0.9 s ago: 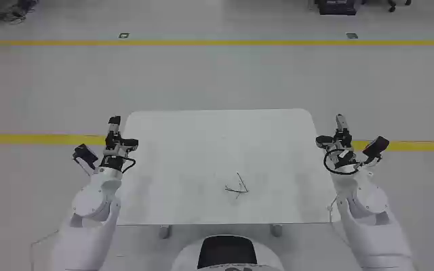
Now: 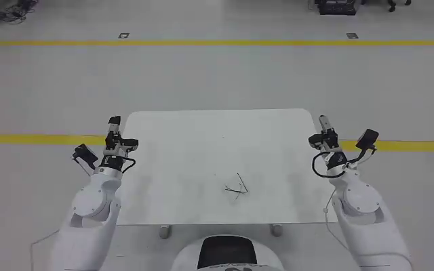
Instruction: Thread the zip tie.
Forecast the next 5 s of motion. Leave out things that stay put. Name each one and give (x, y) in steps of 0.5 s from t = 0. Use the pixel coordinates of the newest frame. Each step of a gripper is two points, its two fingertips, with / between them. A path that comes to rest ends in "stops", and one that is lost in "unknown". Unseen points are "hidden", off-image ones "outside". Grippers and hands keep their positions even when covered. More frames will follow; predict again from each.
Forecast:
robot's right gripper: (323, 116)/(315, 137) (287, 132)/(299, 145) (276, 138)/(296, 146) (263, 147)/(288, 150) (264, 151)/(289, 147) (259, 165)/(283, 151) (258, 168)/(282, 153) (242, 183)/(262, 156) (239, 190)/(256, 162) (237, 195)/(250, 165) (236, 196)/(249, 165)

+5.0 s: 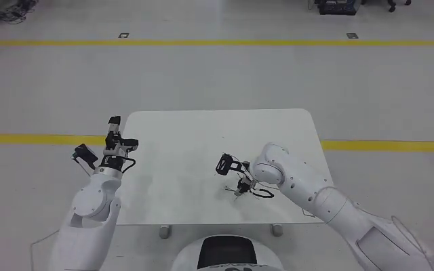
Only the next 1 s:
robot's right gripper: (236, 196)/(249, 165) (235, 197)/(249, 166) (233, 206)/(244, 174)

